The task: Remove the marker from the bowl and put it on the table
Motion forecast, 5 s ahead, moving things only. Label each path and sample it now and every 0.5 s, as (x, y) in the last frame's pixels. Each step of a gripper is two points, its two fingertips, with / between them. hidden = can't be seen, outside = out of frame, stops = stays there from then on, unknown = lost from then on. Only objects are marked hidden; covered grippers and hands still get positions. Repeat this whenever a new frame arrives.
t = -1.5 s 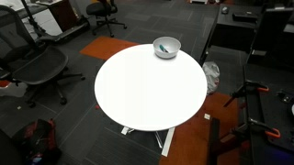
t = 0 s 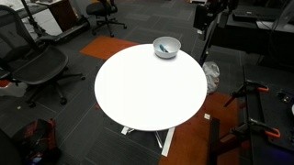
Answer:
gripper: (220, 27)/(202, 39) (200, 22)/(181, 29) (186, 24)/(169, 28) (181, 29)/(165, 33) (179, 32)/(164, 36) (179, 34)/(164, 37) (176, 36)/(162, 39) (173, 39)/(160, 42) (172, 43)/(159, 45) (171, 46)/(159, 49) (167, 48)/(161, 50)

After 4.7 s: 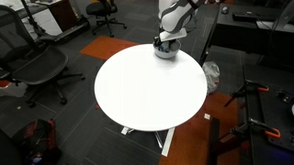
teal marker: (164, 49) (165, 49) (166, 45) (167, 41) (166, 43) (160, 54) (152, 57) (146, 52) (141, 54) (138, 56) (136, 59)
gripper: (169, 47)/(160, 50) (166, 49)/(163, 50) (165, 44)/(163, 44) (165, 35)/(162, 35) (165, 37)/(162, 37) (157, 49)/(153, 50) (149, 50)/(145, 51) (144, 47)/(141, 47) (140, 49)/(137, 50) (137, 52)/(135, 52) (138, 52)/(132, 53)

